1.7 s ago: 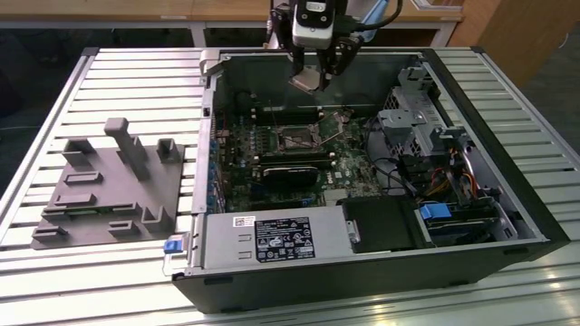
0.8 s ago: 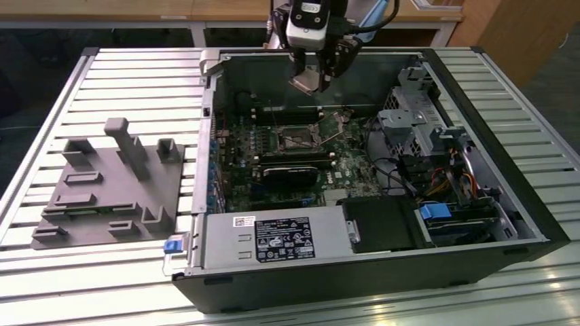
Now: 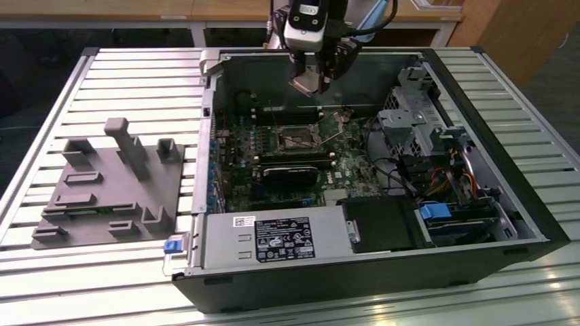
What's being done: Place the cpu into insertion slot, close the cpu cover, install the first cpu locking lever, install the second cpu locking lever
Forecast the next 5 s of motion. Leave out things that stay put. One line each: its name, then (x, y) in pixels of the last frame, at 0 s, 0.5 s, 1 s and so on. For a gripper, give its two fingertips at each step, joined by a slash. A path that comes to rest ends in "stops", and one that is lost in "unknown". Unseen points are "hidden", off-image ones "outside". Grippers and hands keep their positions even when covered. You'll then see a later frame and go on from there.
silver square CPU: (308, 81) (308, 83) (309, 84) (309, 85) (309, 87) (309, 88) (309, 89) (309, 91) (308, 94) (308, 97) (307, 100)
gripper: (320, 98)/(300, 85) (320, 100)/(302, 85) (320, 101)/(303, 86) (319, 103)/(305, 87) (319, 105)/(306, 88) (318, 106)/(308, 89) (317, 108)/(309, 90) (316, 110)/(309, 92) (315, 112)/(309, 94) (314, 114)/(308, 97) (313, 117)/(308, 100)

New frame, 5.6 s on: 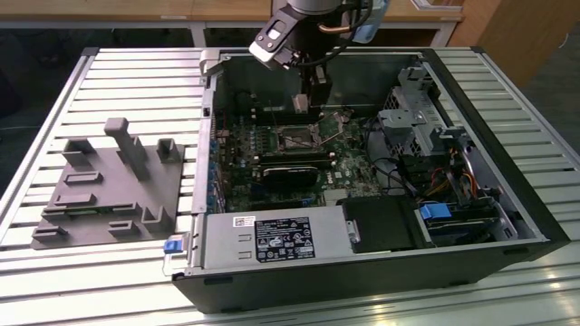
silver square CPU: (306, 103) (306, 105) (306, 107) (306, 109) (305, 111) (305, 113) (304, 114) (304, 116) (304, 118) (302, 121) (301, 123)
gripper: (313, 120)/(307, 103) (312, 123)/(307, 106) (311, 126)/(306, 109) (311, 128)/(306, 111) (311, 129)/(306, 112) (311, 131)/(306, 113) (310, 132)/(306, 115) (310, 134)/(305, 116) (309, 136)/(305, 119) (308, 137)/(303, 120) (306, 140)/(302, 123)

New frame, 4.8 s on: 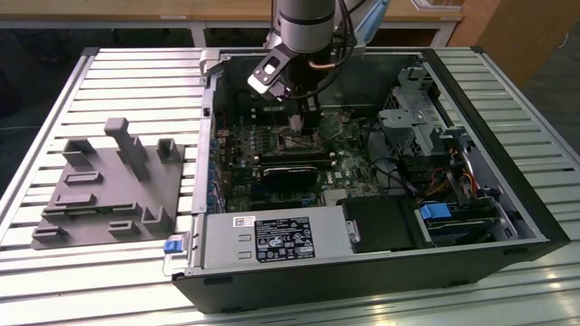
silver square CPU: (302, 122) (301, 125) (300, 128) (299, 130) (298, 132) (298, 134) stops
gripper: (307, 139)/(303, 122) (306, 141)/(302, 124) (304, 144)/(301, 127) (303, 146)/(299, 129) (302, 148)/(298, 132) (301, 150)/(298, 133) stops

